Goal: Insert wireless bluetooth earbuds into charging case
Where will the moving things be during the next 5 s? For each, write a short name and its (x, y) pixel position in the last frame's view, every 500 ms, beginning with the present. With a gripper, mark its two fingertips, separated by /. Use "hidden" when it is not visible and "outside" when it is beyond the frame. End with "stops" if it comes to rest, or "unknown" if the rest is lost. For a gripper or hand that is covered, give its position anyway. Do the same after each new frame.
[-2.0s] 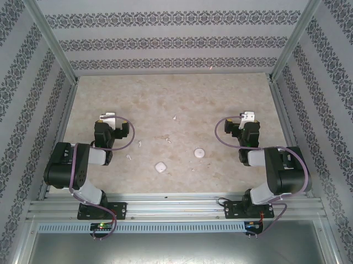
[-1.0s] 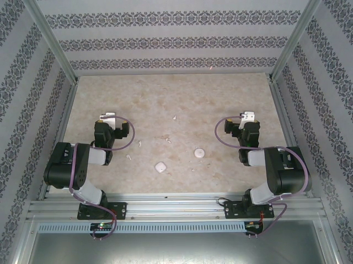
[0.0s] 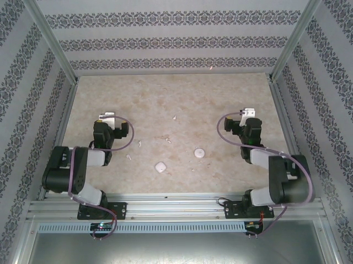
white square charging case: (161, 167) (161, 167) (161, 167) (161, 167) (161, 167) (163, 165) (172, 148) (183, 126) (185, 126) (186, 124) (185, 121)
robot's left gripper: (104, 120)/(123, 120) (98, 119)/(117, 113) (107, 144)/(125, 137) (111, 147)/(128, 140) (114, 148)/(130, 141) (115, 145)/(129, 140) (137, 134)/(147, 134) (174, 133)/(182, 138) (181, 123)/(185, 126) (185, 122)/(188, 124) (181, 117)/(182, 118)
robot's right gripper: (229, 117)/(248, 117) (205, 121)/(224, 118) (162, 153)/(174, 146) (150, 167)/(160, 159) (152, 171)/(162, 162) (156, 169)/(162, 165) (167, 147)/(174, 146) (180, 120)/(186, 121) (178, 121)/(184, 123) (179, 121)/(185, 123) (187, 112)/(194, 115)

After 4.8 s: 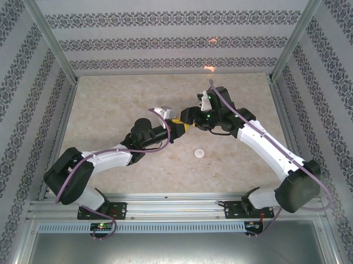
white square charging case: (186, 123) (183, 118) (180, 114) (178, 109) (177, 112) (176, 114) (175, 115) (173, 116) (172, 116) (171, 117) (169, 118)
robot's left gripper: (186, 121)/(188, 122) (175, 107)/(176, 109) (179, 109)/(180, 110) (181, 109)/(181, 110) (180, 111)/(181, 115) (172, 110)/(173, 116) (173, 113)/(174, 117) (173, 115)/(173, 116) (172, 116)/(173, 120) (172, 118)/(172, 119) (170, 119)/(171, 121)
robot's right gripper: (179, 118)/(187, 122) (189, 108)/(194, 109) (185, 108)/(188, 107) (180, 108)/(181, 108) (179, 109)/(179, 109) (180, 114)/(180, 113) (178, 113)/(179, 113) (176, 114)/(177, 113) (175, 115)/(176, 114) stops

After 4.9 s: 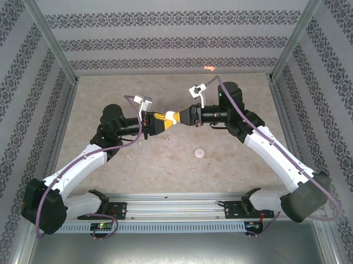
white square charging case: (171, 117) (163, 123) (155, 129) (145, 135) (138, 142) (133, 147) (139, 145) (145, 143) (150, 141) stops
white wireless earbud: (129, 157) hidden hidden hidden hidden hidden hidden hidden (174, 157) stops
robot's left gripper: (171, 119)/(172, 121) (165, 123)/(166, 125) (155, 128)/(157, 131) (144, 137)/(146, 140) (135, 146)/(137, 149) (133, 150)/(135, 152) (132, 152)/(134, 155) (138, 151)/(139, 154) (149, 143)/(151, 145) stops
robot's right gripper: (174, 116)/(176, 115) (175, 112)/(179, 112) (179, 121)/(186, 122) (156, 135)/(162, 134) (131, 148)/(137, 146) (126, 156)/(132, 153) (128, 158)/(130, 156) (152, 155)/(153, 155) (172, 158)/(174, 157) (169, 154)/(174, 153) (169, 155)/(175, 153)

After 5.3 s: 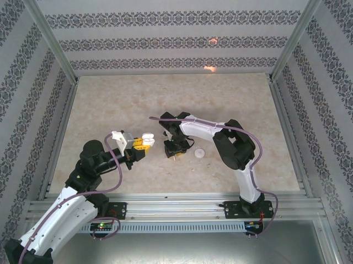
white square charging case: (148, 141) (147, 142) (148, 141) (153, 140) (157, 138) (160, 136) (160, 135) (159, 135) (158, 137) stops
white wireless earbud: (174, 157) (175, 157) (175, 157) hidden hidden (164, 133) (161, 133) (159, 134) (157, 135) (156, 136) (155, 138)
robot's left gripper: (147, 143)/(149, 145) (146, 144)/(147, 147) (148, 143)/(149, 146) (150, 142)/(152, 144) (158, 141)/(159, 143) (160, 138)/(161, 140) (160, 137)/(161, 140) (160, 137)/(161, 139) (160, 138)/(160, 140) (159, 142)/(160, 145) (160, 141)/(160, 144)
robot's right gripper: (170, 157)/(176, 155) (170, 157)/(175, 155) (172, 156)/(174, 155) (174, 143)/(176, 142) (174, 130)/(175, 129) (165, 128)/(166, 126) (159, 129)/(161, 128) (158, 131)/(158, 129) (157, 131)/(158, 130) (156, 132)/(156, 131) (155, 138)/(155, 136)

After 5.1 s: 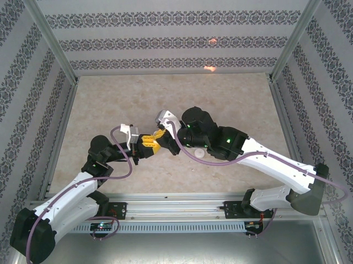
white square charging case: (157, 139) (157, 139) (157, 139) (157, 138) (158, 138) (156, 137) (147, 135) (140, 129) (137, 119) (140, 118) (143, 117)
white wireless earbud: (155, 138) (155, 137) (156, 136) (156, 136) (156, 136) (154, 136) (145, 133) (139, 127) (135, 117) (139, 116) (142, 116)
robot's left gripper: (159, 141)/(160, 143) (159, 140)/(160, 142) (159, 140)/(160, 142) (160, 140)/(160, 142) (160, 140)/(161, 142) (158, 137)/(159, 140) (145, 133)/(147, 135) (142, 135)/(144, 137) (136, 121)/(139, 123) (141, 120)/(143, 121) (143, 119)/(145, 120)
robot's right gripper: (154, 137)/(155, 136) (155, 133)/(156, 132) (155, 132)/(155, 131) (155, 137)/(156, 135) (153, 138)/(158, 130) (155, 126)/(161, 119) (163, 123)/(170, 122) (152, 127)/(157, 127) (149, 124)/(155, 124) (163, 106)/(169, 106) (167, 113)/(172, 112)

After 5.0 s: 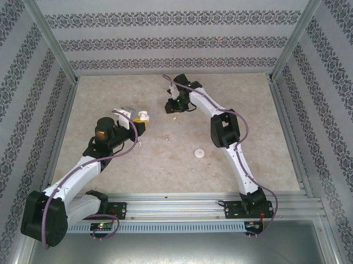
white square charging case: (143, 117) (141, 118) (138, 120) (134, 122) (131, 126) (133, 131) (137, 132) (138, 131) stops
white wireless earbud: (142, 116) (140, 116) (137, 118) (133, 121) (130, 125) (132, 129) (135, 130) (137, 130) stops
white wireless earbud: (174, 118) (183, 127) (166, 131) (149, 136) (142, 140) (158, 135) (174, 122) (175, 122) (177, 126) (176, 138) (176, 141)
robot's left gripper: (143, 119)/(145, 120) (141, 120)/(144, 121) (142, 121)/(145, 122) (139, 122)/(141, 123) (131, 130)/(133, 131) (133, 134)/(135, 135) (137, 134)/(139, 135) stops
robot's right gripper: (167, 112)/(172, 112) (176, 126)/(181, 126) (174, 111)/(179, 111) (151, 120)/(156, 119) (136, 139)/(142, 138) (157, 136)/(162, 135) (172, 117)/(179, 116) (173, 121)/(179, 120) (177, 125)/(178, 124) (174, 141)/(176, 142) (182, 137)/(187, 138)

